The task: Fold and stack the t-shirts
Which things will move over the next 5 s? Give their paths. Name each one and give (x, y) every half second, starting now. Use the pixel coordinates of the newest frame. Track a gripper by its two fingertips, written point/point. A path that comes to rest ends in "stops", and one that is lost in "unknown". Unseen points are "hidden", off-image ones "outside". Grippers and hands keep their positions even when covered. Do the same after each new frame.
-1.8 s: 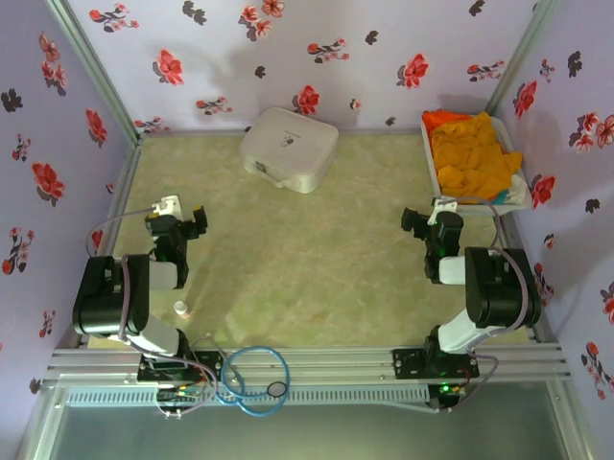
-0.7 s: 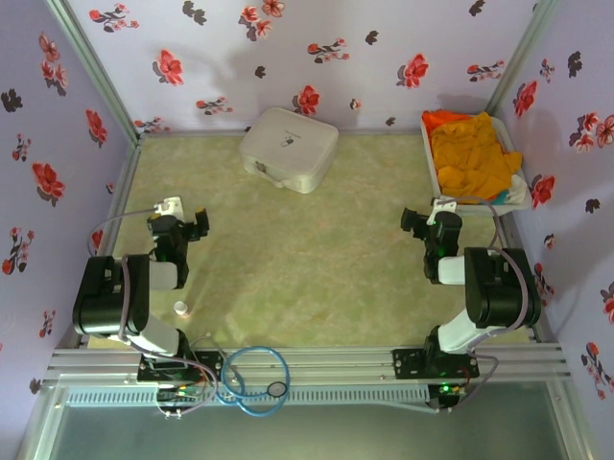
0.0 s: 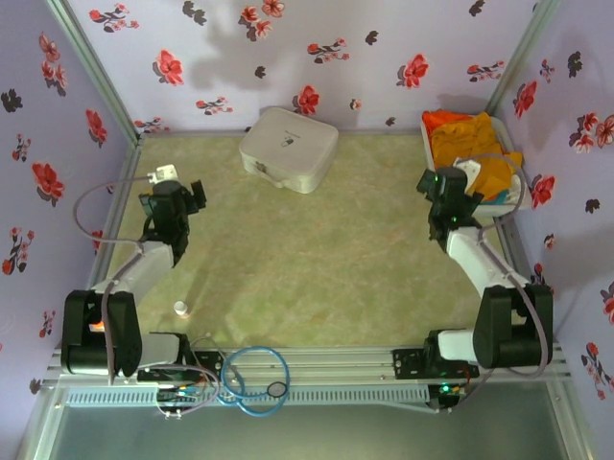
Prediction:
yellow-orange t-shirt: (472, 158) (472, 158) (472, 158) (470, 159) (469, 161) (428, 174) (371, 223) (345, 239) (337, 242) (336, 241) (329, 238)
robot's left gripper: (155, 192)/(190, 183) (179, 196)/(211, 190) (185, 217)/(216, 209) (189, 225)/(219, 216) (191, 224)/(220, 214) (192, 216)/(222, 206) (192, 213)/(222, 204) (197, 224)/(225, 218) (243, 256)/(270, 254) (270, 252)/(281, 253) (259, 241)/(260, 242)
robot's right gripper: (435, 175)/(468, 191) (455, 160)/(478, 180) (448, 171)/(462, 185) (456, 178)/(456, 178) (455, 159)/(455, 159) (386, 165)/(386, 165) (307, 240)/(307, 240) (261, 238)/(291, 224) (314, 223)/(343, 220) (384, 225)/(405, 235) (386, 247)/(395, 252)

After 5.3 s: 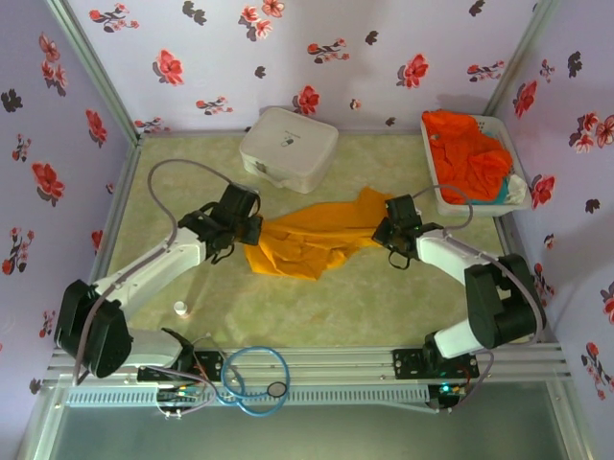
yellow-orange t-shirt: (319, 235) (302, 230) (303, 232) (304, 228) (299, 216) (289, 208) stops
robot's left gripper: (249, 224)/(249, 225) (233, 208)/(236, 209) (233, 192)/(240, 194) (221, 205)/(245, 211) (252, 241)/(273, 250) (276, 250)/(295, 262) (283, 251)/(293, 259) (273, 231)/(274, 232) (276, 244)/(290, 253) (285, 254)/(298, 262) (286, 253)/(291, 256)
robot's right gripper: (386, 236)/(386, 236) (403, 210)/(403, 210) (388, 236)/(388, 236) (370, 197)/(370, 197) (309, 146)/(309, 146) (282, 165)/(310, 170) (336, 197)/(364, 206) (337, 227)/(358, 235) (331, 223)/(352, 234) stops

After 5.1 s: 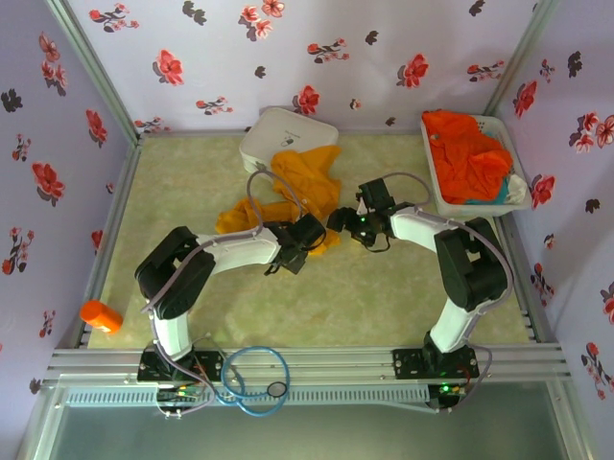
yellow-orange t-shirt: (290, 205) (288, 206) (286, 207) (289, 211) (303, 213) (301, 216) stops
robot's left gripper: (286, 254)/(289, 256) (274, 239)/(274, 239) (242, 202)/(242, 202) (189, 190)/(189, 190) (174, 215)/(174, 215) (171, 237)/(186, 230) (189, 261)/(209, 253) (194, 270)/(213, 262) (192, 261)/(212, 254) (202, 255)/(207, 253) (201, 240)/(201, 240)
robot's right gripper: (331, 227)/(351, 237) (329, 229)/(348, 238) (319, 240)/(326, 243) (364, 231)/(364, 231) (427, 224)/(431, 227) (393, 214)/(418, 228) (319, 240)/(343, 239) (289, 251)/(310, 247) (291, 259)/(308, 255) (299, 260)/(303, 259) (301, 264)/(307, 262)

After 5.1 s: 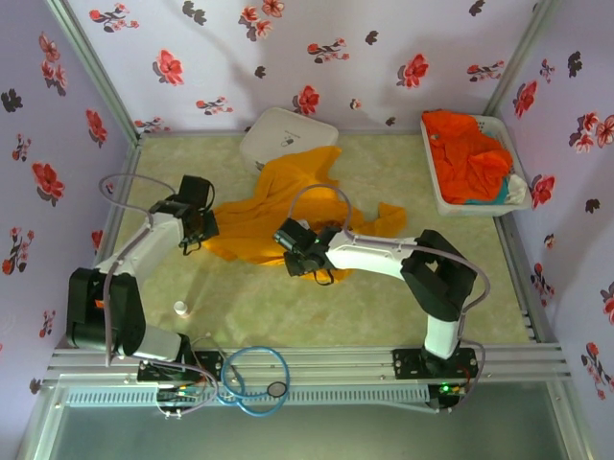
yellow-orange t-shirt: (299, 220) (298, 220) (297, 220) (297, 220) (303, 226) (314, 232) (316, 234) (317, 236) stops
robot's left gripper: (201, 233)/(201, 233) (213, 207)/(214, 207) (204, 226)/(217, 225) (204, 240)/(217, 239) (203, 241)/(218, 239) (232, 261)/(244, 261) (246, 280)/(255, 280) (253, 289)/(258, 289) (266, 323)/(279, 322) (240, 291)/(248, 289) (239, 291)/(243, 290)
robot's right gripper: (295, 264)/(307, 260) (292, 269)/(308, 264) (300, 275)/(313, 268) (328, 263)/(328, 263) (402, 281)/(402, 281) (422, 292)/(424, 293) (386, 262)/(410, 267) (336, 240)/(358, 239) (337, 236)/(360, 237) stops

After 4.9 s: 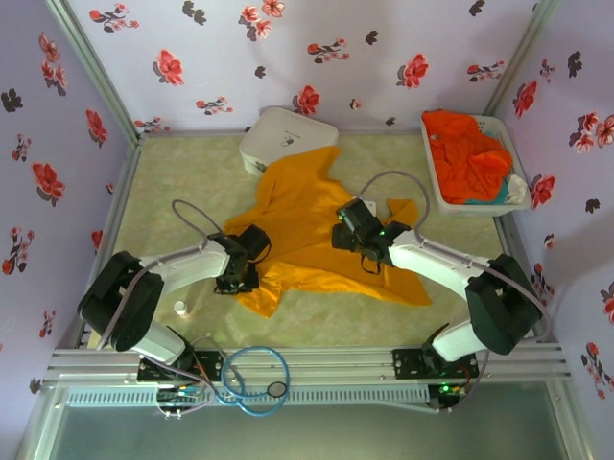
yellow-orange t-shirt: (315, 239) (309, 245) (307, 247) (307, 247) (306, 249) (302, 254) stops
robot's left gripper: (240, 289)/(244, 289) (240, 321)/(245, 320) (238, 294)/(250, 290) (251, 231)/(267, 231) (244, 231)/(257, 231) (227, 246)/(240, 244) (218, 252)/(233, 250) (254, 170)/(273, 175) (294, 159)/(310, 170) (304, 164)/(316, 172) (311, 167)/(311, 167)
robot's right gripper: (341, 234)/(365, 236) (341, 236)/(364, 237) (353, 235)/(377, 238) (394, 234)/(419, 242) (395, 249)/(409, 253) (419, 257)/(419, 257) (433, 253)/(445, 264) (408, 236)/(432, 253) (401, 227)/(426, 242) (399, 226)/(423, 239) (380, 204)/(396, 208)

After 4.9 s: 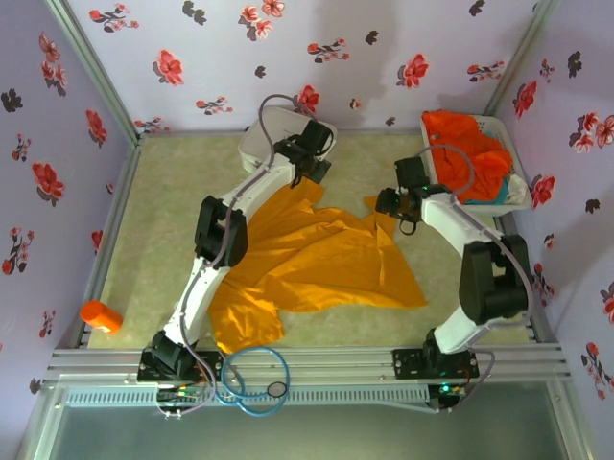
yellow-orange t-shirt: (300, 257) (298, 255) (298, 254) (297, 254) (298, 254) (298, 255) (298, 255) (299, 254) (300, 248) (301, 240) (299, 237)
white first-aid case: (287, 149) (276, 147) (272, 147) stops
robot's left gripper: (312, 167)/(312, 167) (299, 158)/(299, 158) (286, 151)/(286, 151) (294, 153)/(294, 153) (297, 159)/(301, 160) (293, 157)/(301, 159) (296, 165)/(303, 166) (301, 164)/(301, 164) (280, 134)/(280, 134) (231, 127)/(231, 127) (215, 123)/(215, 123)
robot's right gripper: (384, 206)/(401, 211) (371, 199)/(384, 201) (365, 201)/(375, 202) (370, 201)/(372, 201) (369, 201)/(370, 201) (369, 201)/(370, 201) (369, 201)/(369, 201) (370, 201)/(370, 201) (389, 171)/(389, 171) (394, 170)/(394, 170) (398, 167)/(399, 167)

